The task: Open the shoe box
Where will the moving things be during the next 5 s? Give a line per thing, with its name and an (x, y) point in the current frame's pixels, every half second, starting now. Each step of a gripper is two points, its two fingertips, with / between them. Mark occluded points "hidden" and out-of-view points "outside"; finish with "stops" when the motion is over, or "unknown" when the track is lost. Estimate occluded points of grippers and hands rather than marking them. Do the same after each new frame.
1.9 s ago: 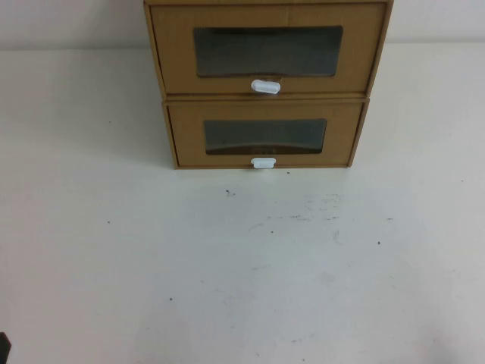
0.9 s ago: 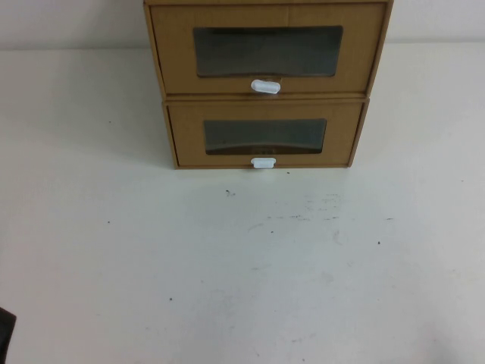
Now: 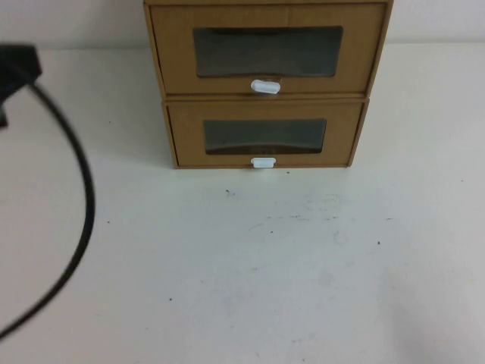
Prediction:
right gripper: outside outside outside outside outside (376, 74)/(387, 61) (333, 105)/(371, 74) (283, 116)/(324, 91) (274, 92)/(308, 85) (274, 83)/(305, 77) (269, 83)/(302, 75)

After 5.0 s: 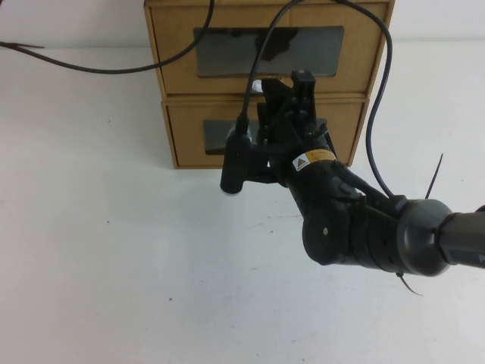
right gripper: (269, 83)/(302, 75) (269, 86)/(302, 79) (262, 77)/(293, 70) (272, 77)/(302, 69) (268, 81)/(299, 71) (265, 84)/(296, 71) (266, 81)/(296, 70) (267, 79)/(296, 68) (267, 79)/(298, 67) (268, 80)/(297, 68) (270, 88)/(296, 74)

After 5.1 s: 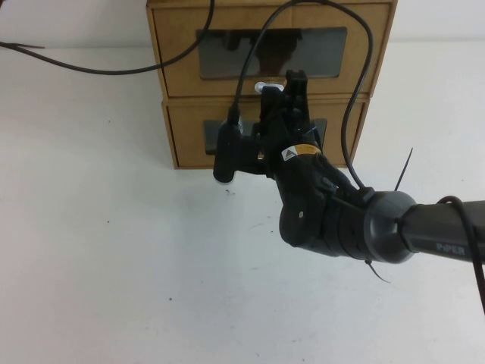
brown cardboard shoe box with drawer: (271, 51) (274, 53) (273, 60) (274, 67) (275, 76) (279, 85) (288, 99) (289, 106) stops
right gripper: (271, 90)/(296, 75) (274, 94)/(303, 72) (271, 108)/(299, 87) (272, 123)/(301, 101) (273, 139)/(304, 116) (277, 157)/(310, 133) (285, 186)/(324, 161) (285, 213)/(326, 191) (282, 224)/(324, 206) (283, 218)/(324, 204) (292, 181)/(329, 173)

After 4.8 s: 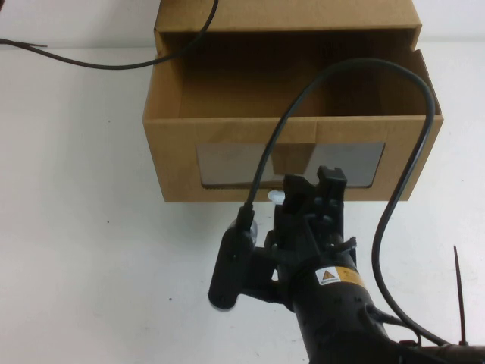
brown cardboard shoe box with drawer: (289, 107) (289, 107) (290, 107) (291, 106) (291, 107) (290, 113) (289, 120) (292, 140) (295, 153) (297, 160) (288, 165)
right gripper: (294, 179)/(330, 172) (289, 184)/(326, 174) (286, 190)/(322, 178) (287, 194)/(318, 183) (285, 195)/(313, 188) (283, 207)/(314, 200) (280, 220)/(314, 212) (284, 257)/(324, 246) (288, 281)/(332, 269) (289, 292)/(338, 282) (285, 298)/(336, 293)

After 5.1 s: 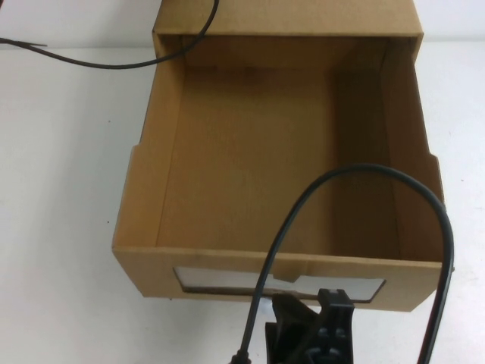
right gripper: (283, 298)/(333, 294) (280, 303)/(334, 300) (277, 317)/(338, 307) (265, 331)/(378, 302) (349, 291)/(391, 271) (434, 246)/(446, 222) (455, 226)/(467, 199) (454, 226)/(467, 199) (416, 290)/(427, 271) (416, 293)/(425, 277) outside

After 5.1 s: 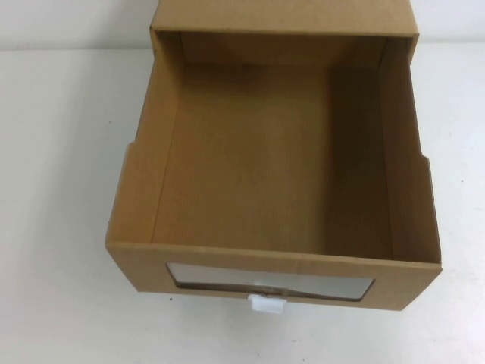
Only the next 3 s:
left gripper: outside (5, 314)/(15, 316) (17, 327)/(29, 328) (6, 335)/(17, 335) (2, 336)/(12, 337) outside outside

